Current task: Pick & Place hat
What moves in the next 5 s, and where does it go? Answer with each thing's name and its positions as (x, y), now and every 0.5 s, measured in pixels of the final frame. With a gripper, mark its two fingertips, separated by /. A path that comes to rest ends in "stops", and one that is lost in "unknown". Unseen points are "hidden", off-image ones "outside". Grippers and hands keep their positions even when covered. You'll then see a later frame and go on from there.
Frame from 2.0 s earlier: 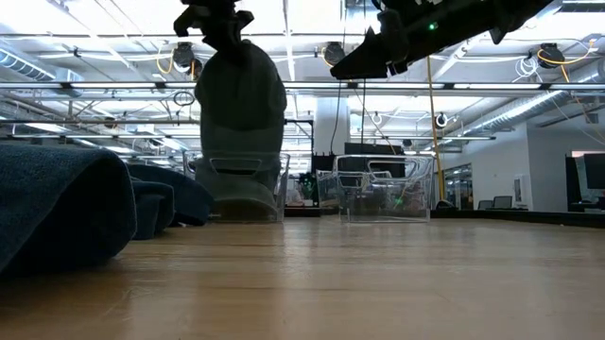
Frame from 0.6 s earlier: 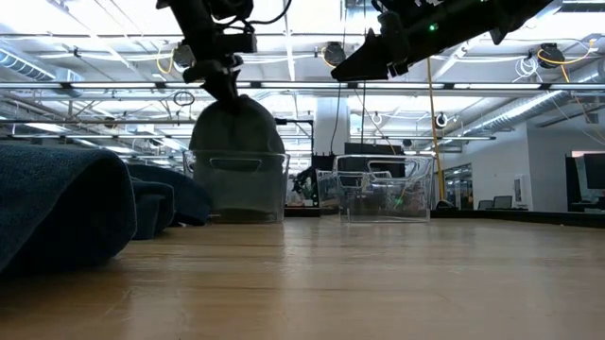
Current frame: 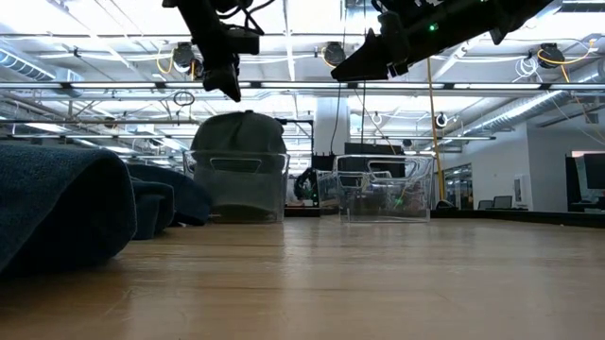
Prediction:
gray baseball cap: (238, 165) (239, 165) (238, 175) (236, 183) stops
robot's left gripper: (241, 96)/(241, 100) (256, 96)/(257, 98) (247, 147)/(247, 147) (240, 184)/(240, 184) (250, 136)/(251, 138) (253, 89)/(254, 89) (239, 54)/(240, 54) (216, 32)/(217, 31) (214, 38)/(215, 36) (210, 36)/(210, 33) (185, 53)/(186, 49)
robot's right gripper: (336, 74)/(341, 76) (336, 73)/(341, 76) (336, 73)/(341, 76) (336, 74)/(341, 77) (336, 75)/(341, 78) (336, 75)/(341, 78) (336, 75)/(341, 79) (337, 66)/(341, 74) (340, 65)/(344, 73) (348, 67)/(352, 74) (369, 46)/(371, 56)

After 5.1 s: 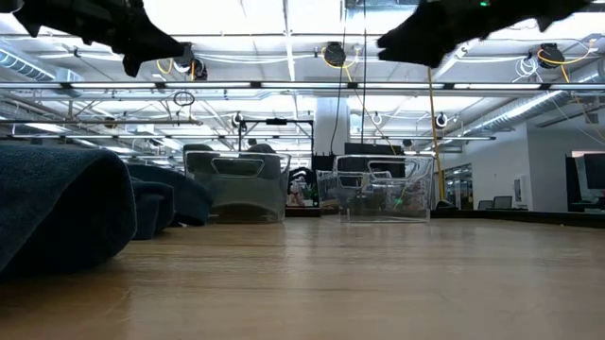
robot's left gripper: (184, 51)/(184, 47) (183, 48)/(183, 44) (183, 49)/(182, 45) (182, 44)/(181, 40) (173, 31)/(168, 24) (170, 27)/(167, 21) (165, 74)/(164, 71) (144, 117)/(144, 115) (102, 143)/(111, 142) (101, 144)/(114, 142) (96, 143)/(121, 142)
robot's right gripper: (380, 43)/(382, 54) (422, 44)/(421, 58) (431, 39)/(429, 55) (431, 39)/(429, 54) outside/(438, 20) (454, 4)/(435, 29) (451, 12)/(432, 35) stops

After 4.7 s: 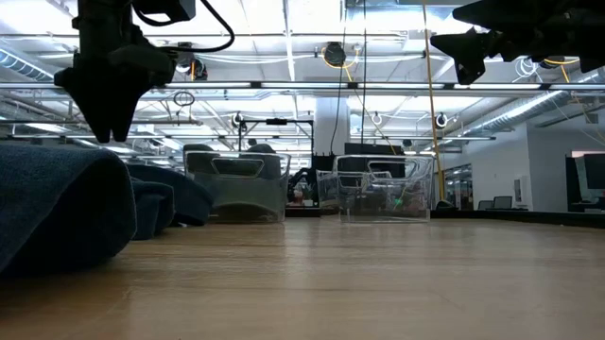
navy baseball cap: (142, 195) (142, 195) (142, 195) (140, 195) (133, 196) (130, 197) (129, 197) (120, 178) (111, 141) (134, 101) (189, 57)
robot's left gripper: (103, 144)/(119, 143) (90, 150)/(116, 149) (112, 157)/(124, 161) (123, 160)/(129, 162) (94, 183)/(119, 185) (100, 183)/(126, 185) (109, 183)/(120, 184) (122, 172)/(123, 172) (125, 125)/(125, 125) (159, 85)/(159, 85) (222, 15)/(222, 15)
robot's right gripper: (450, 15)/(432, 38) (450, 16)/(431, 39) (443, 28)/(426, 50) (443, 25)/(426, 47) (443, 25)/(426, 48) (443, 25)/(426, 48) (443, 26)/(426, 48) (443, 25)/(426, 48) (443, 25)/(426, 48) (443, 25)/(426, 48) (419, 36)/(409, 55)

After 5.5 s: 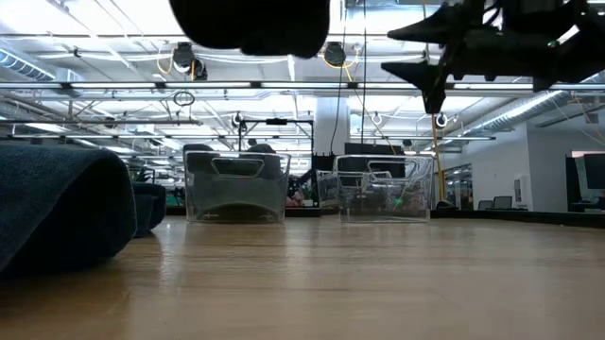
navy baseball cap: (251, 9) (268, 9) (266, 6) (268, 5) (273, 17) (280, 34) (286, 50) (290, 53) (299, 48) (334, 57) (371, 62)
robot's left gripper: outside outside outside outside outside outside (285, 29)/(284, 30) (287, 29)/(286, 30) (288, 30)/(287, 31) (289, 28)/(287, 29) (287, 22)/(285, 23)
robot's right gripper: (387, 37)/(383, 64) (359, 14)/(350, 46) outside/(323, 33) outside/(322, 3) outside outside/(318, 2) (320, 5)/(320, 36) (324, 40)/(327, 63) (327, 10)/(327, 11) outside (364, 9)/(364, 9)

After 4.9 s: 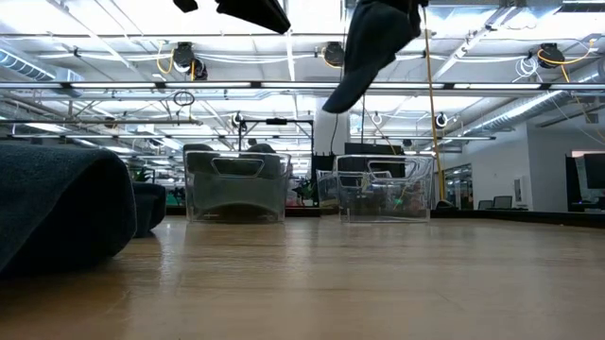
navy baseball cap: (372, 46) (370, 125) (382, 140) (387, 153) (382, 170) (381, 175) (383, 171) (384, 168) (385, 174) (386, 179) (377, 181)
robot's left gripper: (289, 27)/(287, 29) (272, 4)/(271, 5) outside stops
robot's right gripper: (365, 2)/(365, 2) (356, 78)/(356, 78) (371, 90)/(371, 90) (378, 105)/(378, 105) (371, 144)/(371, 144) (363, 155)/(363, 155) (358, 151)/(352, 143) (359, 105)/(357, 93) (381, 109)/(380, 103) (423, 131)/(423, 131) (396, 150)/(396, 150)

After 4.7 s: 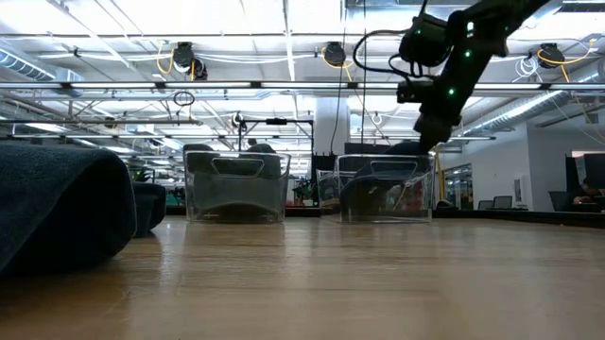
navy baseball cap: (386, 179) (371, 181) (366, 184) stops
robot's right gripper: (419, 149)/(419, 149) (385, 157)/(385, 157) (382, 142)/(382, 142) (382, 177)/(382, 177) (384, 155)/(384, 155) (354, 83)/(354, 83) (410, 22)/(410, 22) (429, 36)/(429, 36) (436, 37)/(436, 37) outside outside

